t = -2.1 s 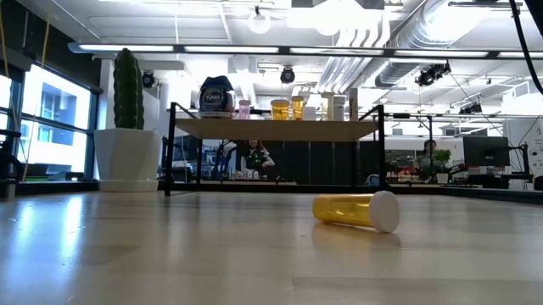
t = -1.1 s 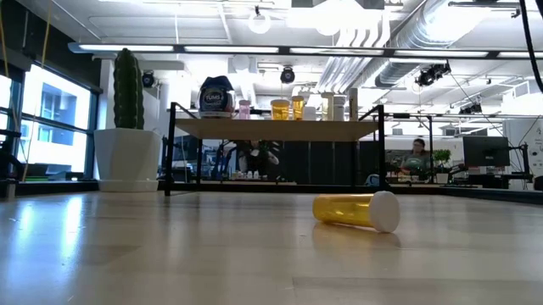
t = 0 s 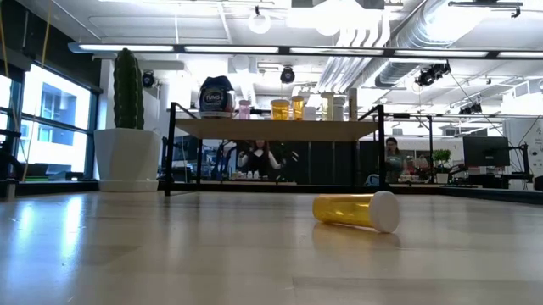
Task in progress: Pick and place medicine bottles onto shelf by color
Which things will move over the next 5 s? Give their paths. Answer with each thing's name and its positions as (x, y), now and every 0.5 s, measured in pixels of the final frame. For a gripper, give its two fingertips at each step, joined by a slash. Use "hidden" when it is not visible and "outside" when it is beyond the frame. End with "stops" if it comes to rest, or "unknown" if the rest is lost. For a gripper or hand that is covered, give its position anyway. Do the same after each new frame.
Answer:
white medicine bottle with blue label: hidden hidden (273, 28) (264, 64) (267, 87) (267, 101) (264, 102) stops
robot's left gripper: outside (188, 30)/(192, 15) (189, 33)/(188, 15) (188, 24)/(185, 6) (188, 23)/(185, 5) (189, 23)/(185, 5) (189, 23)/(185, 5) (189, 23)/(185, 5) (189, 23)/(185, 5) (182, 23)/(176, 7) (167, 28)/(157, 7)
robot's right gripper: outside outside (262, 19)/(273, 28) (253, 59)/(266, 66) (256, 92)/(270, 96) (257, 104)/(271, 108) (254, 109)/(272, 114) (251, 94)/(272, 99) (247, 71)/(270, 75) (228, 31)/(252, 37) (231, 3)/(258, 25)

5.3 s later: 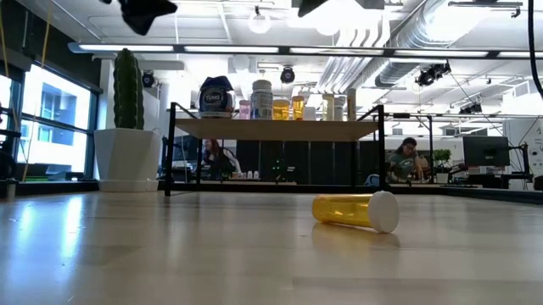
robot's left gripper: (175, 11)/outside outside (244, 14)/outside (264, 70)/(235, 65) (287, 103)/(254, 104) (314, 108)/(281, 111) (328, 103)/(297, 103) (327, 110)/(289, 108) (346, 154)/(305, 165) (350, 199)/(316, 215) (337, 214)/(306, 225)
robot's right gripper: outside/(294, 20) outside/(364, 7) outside/(455, 11) outside/(488, 6) outside/(489, 6) outside/(483, 9) (417, 6)/(466, 15) (406, 9)/(454, 19) stops

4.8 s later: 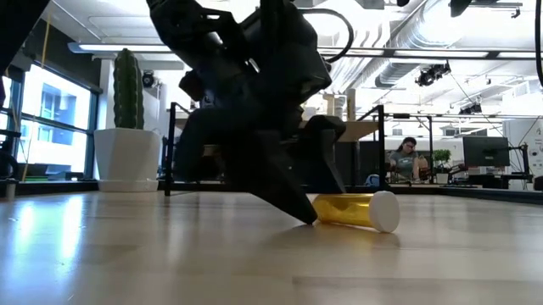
amber pill bottle with white cap: (356, 211) (358, 211) (357, 212) (355, 193) (352, 145) hidden hidden hidden hidden hidden hidden
robot's left gripper: (342, 210)/(310, 224) (338, 215)/(308, 225) (344, 210)/(319, 217) (335, 212)/(324, 214) (324, 189)/(314, 183) (343, 61)/(333, 51) outside outside outside stops
robot's right gripper: (407, 9)/(456, 19) (406, 9)/(456, 19) (406, 9)/(456, 19) (388, 4)/(436, 16) outside outside outside outside outside outside outside

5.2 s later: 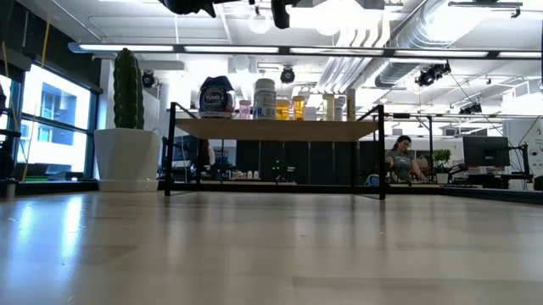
amber pill bottle with white cap: hidden hidden hidden hidden hidden (352, 9) (351, 41) (351, 77) (354, 82) (355, 88) (355, 94)
robot's left gripper: outside outside outside (323, 1)/outside (287, 1)/outside outside outside outside stops
robot's right gripper: outside outside outside outside (347, 4)/(353, 8) (342, 12)/(347, 16) (347, 37)/(353, 40) (347, 82)/(353, 84) (347, 84)/(353, 87) (348, 102)/(353, 104) (349, 102)/(353, 104)

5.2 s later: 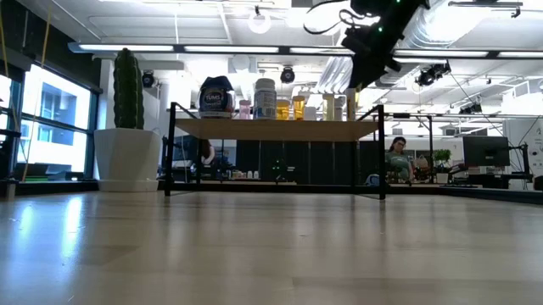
amber pill bottle with white cap: (356, 96) (357, 101) (358, 107) (359, 111) stops
robot's left gripper: outside outside outside outside outside outside (189, 9)/outside (172, 60)/(173, 45) (163, 110)/(164, 94) (163, 106)/(158, 87) (163, 107)/(160, 89)
robot's right gripper: (349, 91)/(354, 93) (348, 107)/(353, 108) (352, 109)/(357, 110) (354, 110)/(360, 111) (348, 101)/(357, 103) (337, 61)/(347, 65) (326, 25)/(336, 33) (327, 7)/(336, 16) outside outside (410, 14)/(410, 32)

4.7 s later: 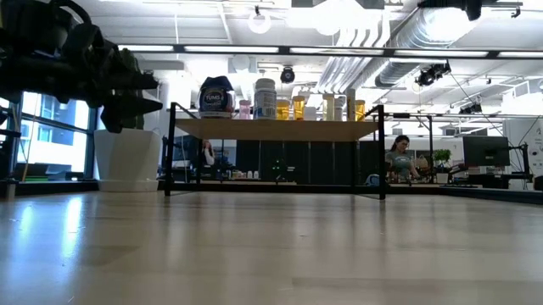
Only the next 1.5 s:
robot's right gripper: outside/(414, 4) (408, 31)/(406, 50) (425, 48)/(416, 70) (439, 58)/(426, 79)

